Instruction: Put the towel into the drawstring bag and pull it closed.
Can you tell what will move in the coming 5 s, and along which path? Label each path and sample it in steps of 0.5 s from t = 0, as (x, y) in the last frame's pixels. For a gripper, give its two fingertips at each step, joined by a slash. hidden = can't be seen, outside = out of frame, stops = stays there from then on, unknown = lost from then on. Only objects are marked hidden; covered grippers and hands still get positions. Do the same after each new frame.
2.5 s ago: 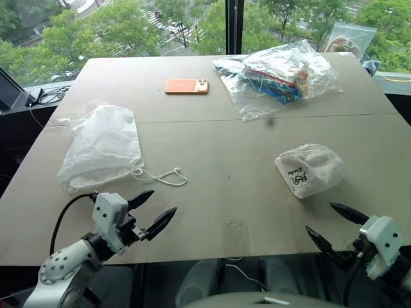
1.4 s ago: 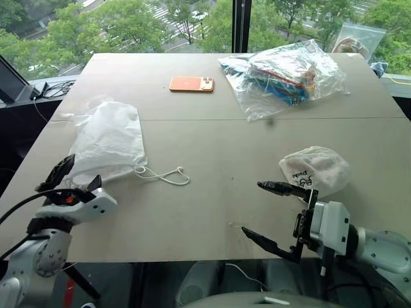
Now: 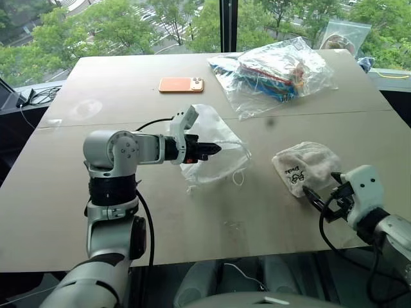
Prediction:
white drawstring bag: (209, 146) (200, 139) (200, 141) (205, 141) (216, 138) (209, 126) (201, 114) (192, 102) (193, 102) (194, 103) (196, 114)
beige towel with black print: (307, 168) (308, 168) (305, 167) (304, 164) (240, 159) (232, 156) (223, 153) (215, 148) (215, 149) (216, 150) (222, 142)
left gripper: (219, 147)/(222, 149) (210, 142)/(213, 144) (210, 144)/(213, 146) (213, 141)/(216, 143) (229, 133)/(232, 136) (225, 140)/(227, 143) (221, 147)/(223, 149) (215, 151)/(217, 153) (214, 147)/(216, 150) (214, 144)/(216, 146) (211, 151)/(214, 154)
right gripper: (303, 186)/(331, 173) (293, 194)/(313, 168) (284, 187)/(306, 169) (297, 173)/(304, 167) (245, 174)/(257, 164) (233, 168)/(242, 160) (221, 163)/(227, 155) (211, 153)/(215, 148) (212, 151)/(216, 146) (213, 148)/(217, 144) (223, 147)/(232, 138)

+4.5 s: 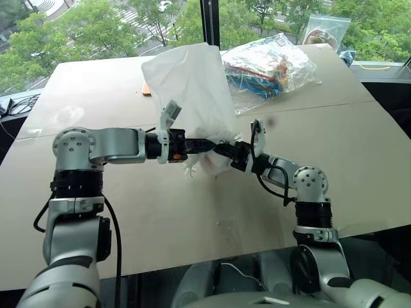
white drawstring bag: (194, 103) (196, 114) (202, 127) (207, 138) (207, 138) (207, 138) (205, 137) (217, 133) (236, 126) (240, 126) (240, 126)
beige towel with black print: (216, 150) (222, 142) (222, 146) (224, 151) (226, 150) (224, 150) (221, 149) (221, 145) (221, 137) (226, 136) (226, 135)
left gripper: (214, 144)/(216, 146) (211, 151)/(214, 154) (215, 147)/(218, 149) (214, 132)/(216, 134) (215, 131)/(218, 133) (215, 131)/(218, 133) (214, 131)/(217, 133) (212, 124)/(216, 129) (201, 116)/(210, 124) (173, 127)/(182, 133) (189, 140)/(198, 150)
right gripper: (213, 148)/(217, 144) (223, 147)/(232, 138) (218, 156)/(230, 142) (217, 172)/(233, 151) (234, 167)/(252, 148) (234, 162)/(247, 149) (233, 154)/(239, 148) (235, 137)/(238, 135) (237, 126)/(239, 124) (242, 124)/(244, 122) (247, 119)/(249, 117)

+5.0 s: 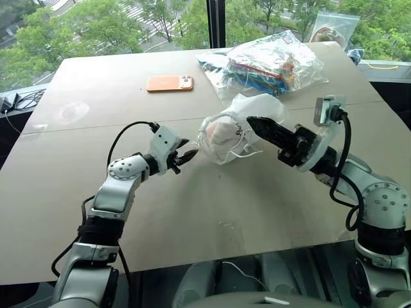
white drawstring bag: (240, 126) (240, 126) (241, 126) (240, 106) (238, 85) (246, 79) (256, 78) (258, 81) (260, 85) (257, 98) (255, 135)
beige towel with black print: (226, 135) (227, 135) (227, 135) (229, 110) (230, 85) (239, 82) (251, 86) (253, 94) (258, 101) (258, 105) (258, 131)
left gripper: (189, 140)/(198, 150) (186, 133)/(197, 141) (180, 123)/(195, 132) (172, 93)/(181, 98) (164, 63)/(168, 64) (159, 53)/(163, 55) (156, 47)/(159, 49) (149, 39)/(152, 40) (141, 40)/(145, 41) (147, 76)/(154, 80) (162, 158)/(177, 170)
right gripper: (247, 119)/(249, 117) (247, 119)/(249, 117) (250, 122)/(252, 120) (303, 82)/(307, 80) (356, 42)/(361, 40) (381, 47)/(385, 45) (408, 51)/(410, 49) outside outside outside (328, 198)/(345, 185)

